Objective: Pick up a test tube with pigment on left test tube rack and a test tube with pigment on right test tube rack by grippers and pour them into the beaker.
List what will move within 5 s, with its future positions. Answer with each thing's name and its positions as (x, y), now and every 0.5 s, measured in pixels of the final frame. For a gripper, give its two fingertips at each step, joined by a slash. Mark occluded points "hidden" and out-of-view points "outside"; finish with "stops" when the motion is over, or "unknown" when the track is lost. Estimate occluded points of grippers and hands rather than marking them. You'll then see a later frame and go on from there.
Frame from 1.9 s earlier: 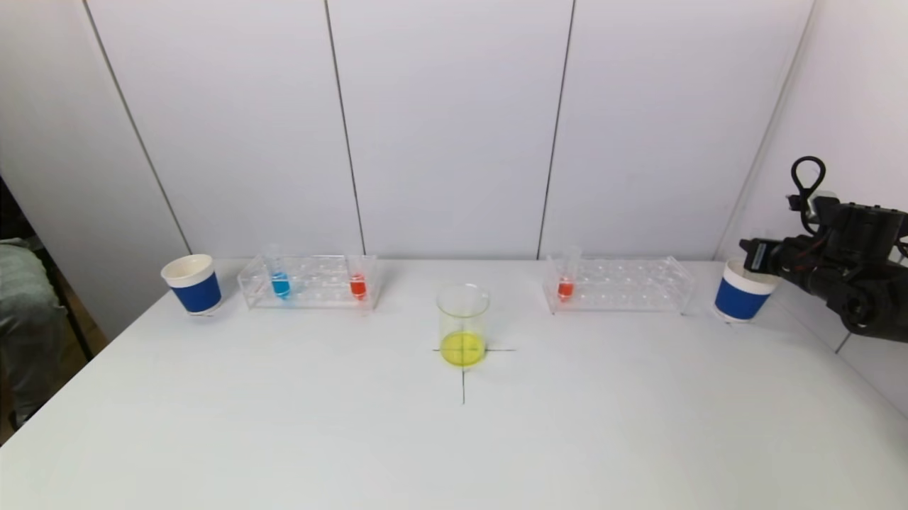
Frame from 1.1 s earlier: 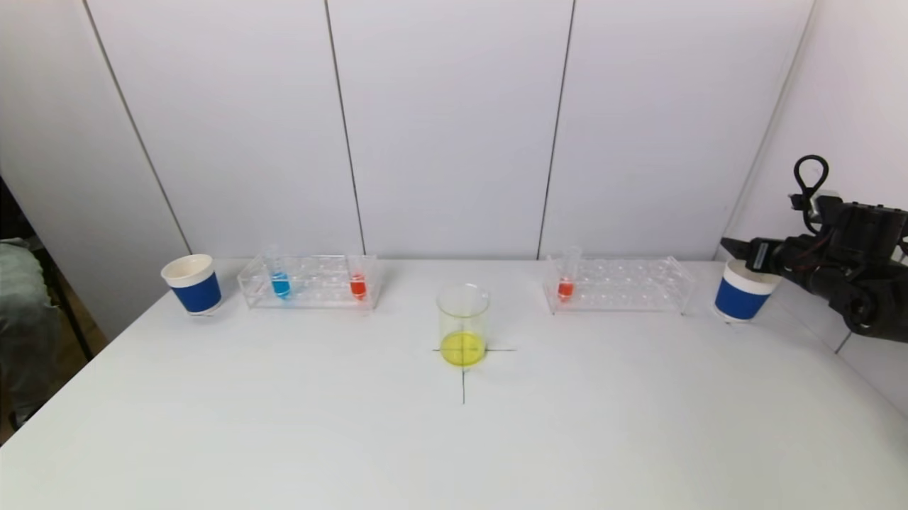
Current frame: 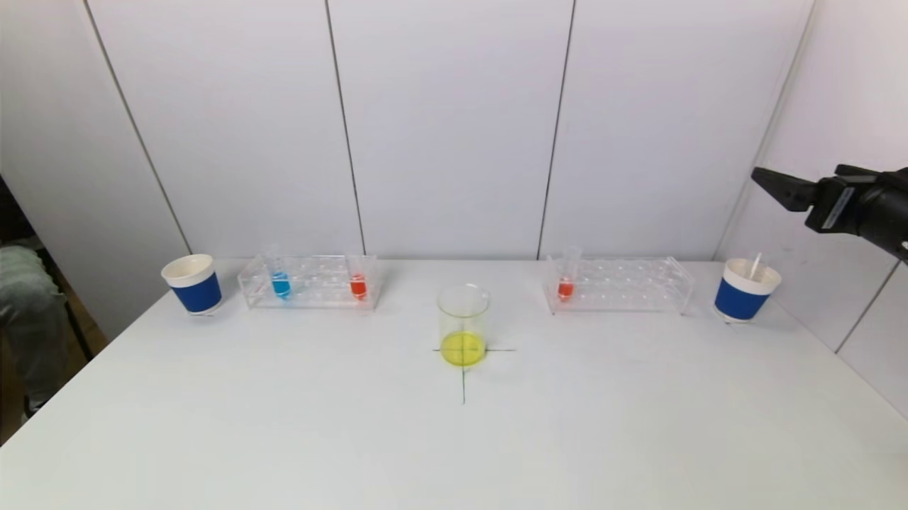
robot's right gripper: (762, 164)/(842, 166) (879, 214)/outside outside outside outside outside outside outside stops

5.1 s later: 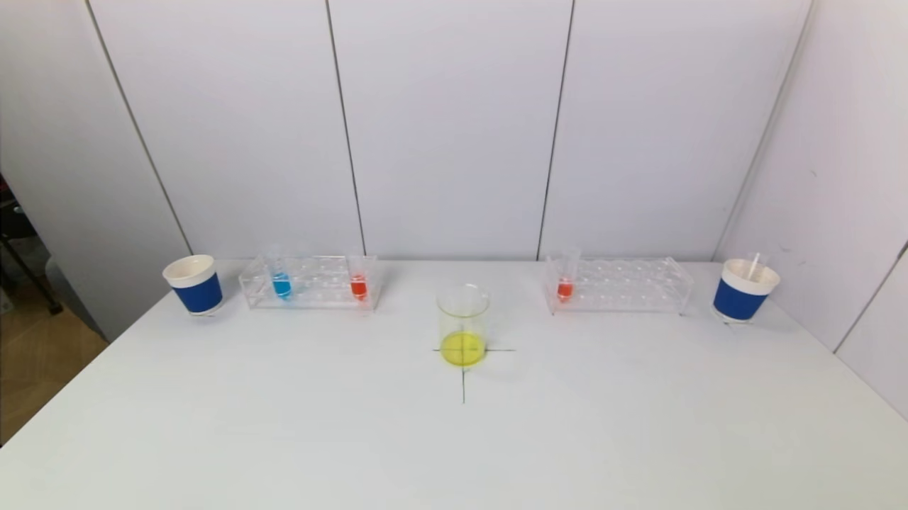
robot's left gripper: outside outside outside/(84, 292) (88, 252)/(181, 257) (164, 248)/(237, 247) (199, 259)/(261, 258) (216, 260)/(272, 261) (228, 262)/(281, 263) (234, 265)/(284, 266) (235, 261)/(285, 261) (238, 255)/(287, 256)

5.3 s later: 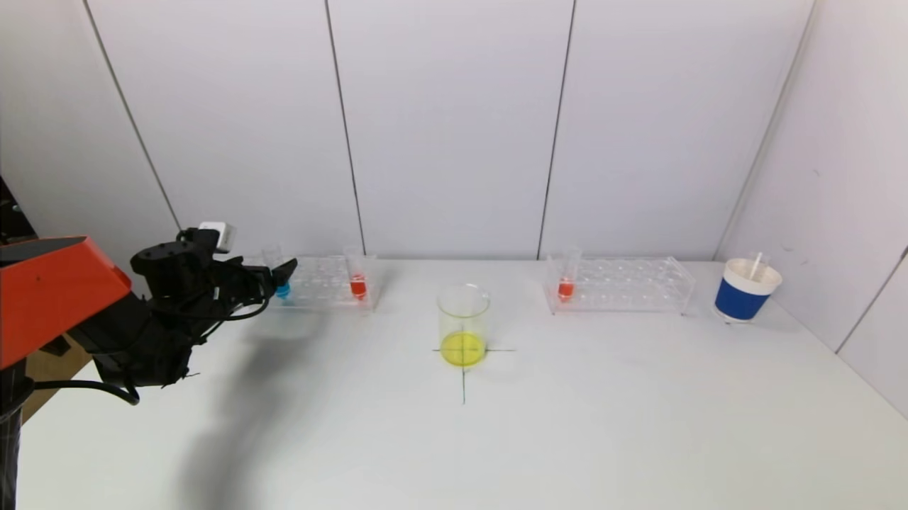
test tube with blue pigment: (278, 273) (278, 273) (278, 273) (278, 273) (279, 272) (279, 272) (278, 267) (270, 251) (261, 229) (265, 198) (271, 164)
robot's left gripper: (239, 255)/(289, 255) (243, 254)/(291, 255) (248, 252)/(296, 254) (264, 253)/(284, 254) (270, 253)/(281, 253) (270, 253)/(281, 253) (266, 248)/(277, 248) (258, 230)/(270, 231) (249, 208)/(261, 208) (244, 177)/(257, 177) (260, 138)/(274, 139)

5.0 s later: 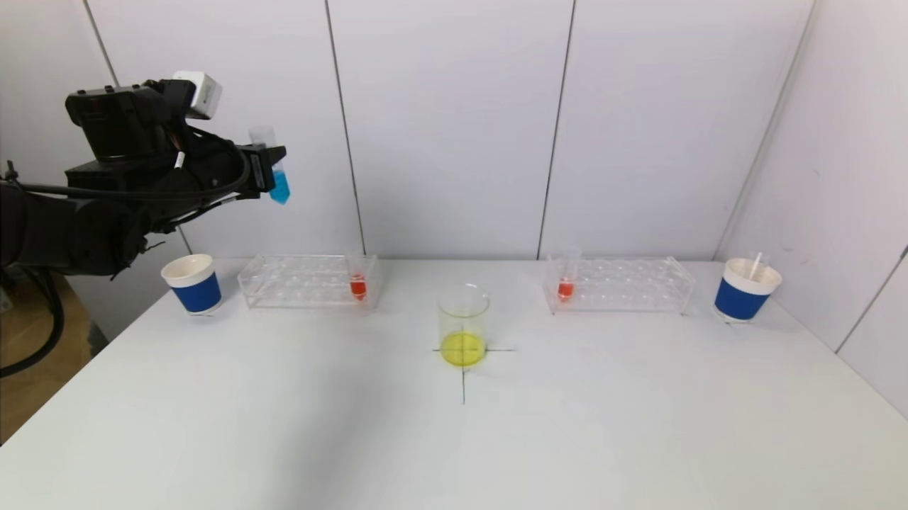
test tube with blue pigment: (271, 164) (308, 147) (354, 148) (387, 163) (406, 186) (415, 196) (425, 206) (434, 216) (441, 226) (444, 234) (447, 241)
robot's left gripper: (260, 138)/(274, 139) (300, 117)/(314, 120) (349, 119)/(363, 124) (390, 134)/(402, 142) (414, 164)/(424, 174) (429, 173)/(437, 185) (439, 180)/(447, 193) (448, 193)/(454, 208) (453, 207)/(458, 222) (456, 216)/(460, 230) (459, 224)/(461, 239)

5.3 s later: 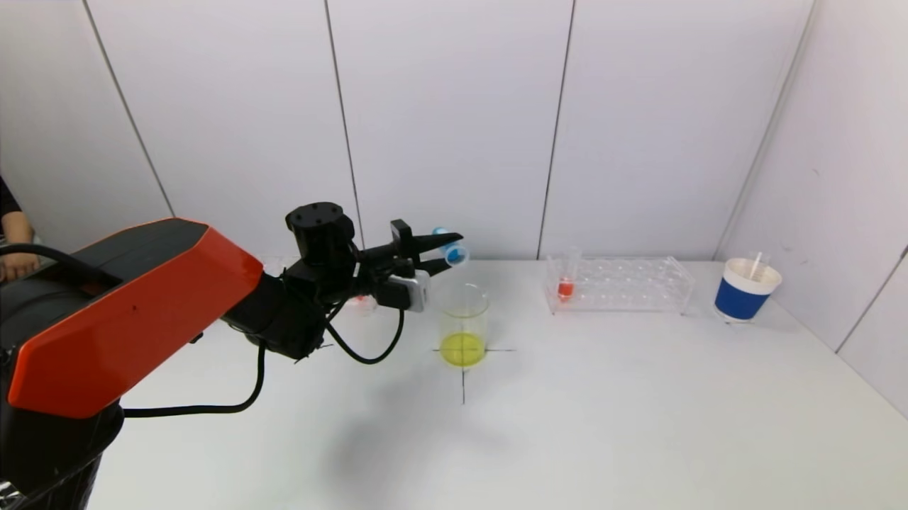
robot's left gripper: (460, 233)/(462, 247) (461, 244)/(462, 258) (461, 247)/(462, 260) (461, 245)/(461, 258) (461, 241)/(461, 253) (463, 233)/(462, 245) (463, 226)/(462, 237) (465, 219)/(464, 230) (468, 217)/(467, 228) (467, 218)/(466, 229) (458, 224)/(460, 237)

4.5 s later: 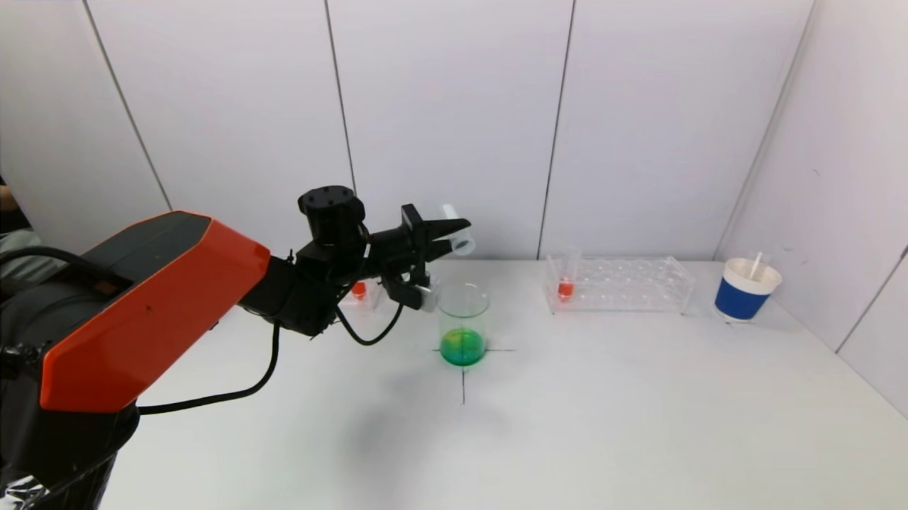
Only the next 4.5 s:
test tube with blue pigment: (457, 231) (447, 240) (425, 236) (396, 228) (373, 211) (333, 173) (277, 150) (237, 155) (199, 163) (176, 176)
robot's left gripper: (467, 218)/(466, 230) (458, 223)/(459, 236) (435, 214)/(440, 227) (411, 210)/(419, 221) (385, 195)/(397, 202) (331, 147)/(345, 150) (267, 129)/(282, 130) (204, 131)/(220, 130) (157, 144)/(173, 143) (150, 167)/(166, 165)

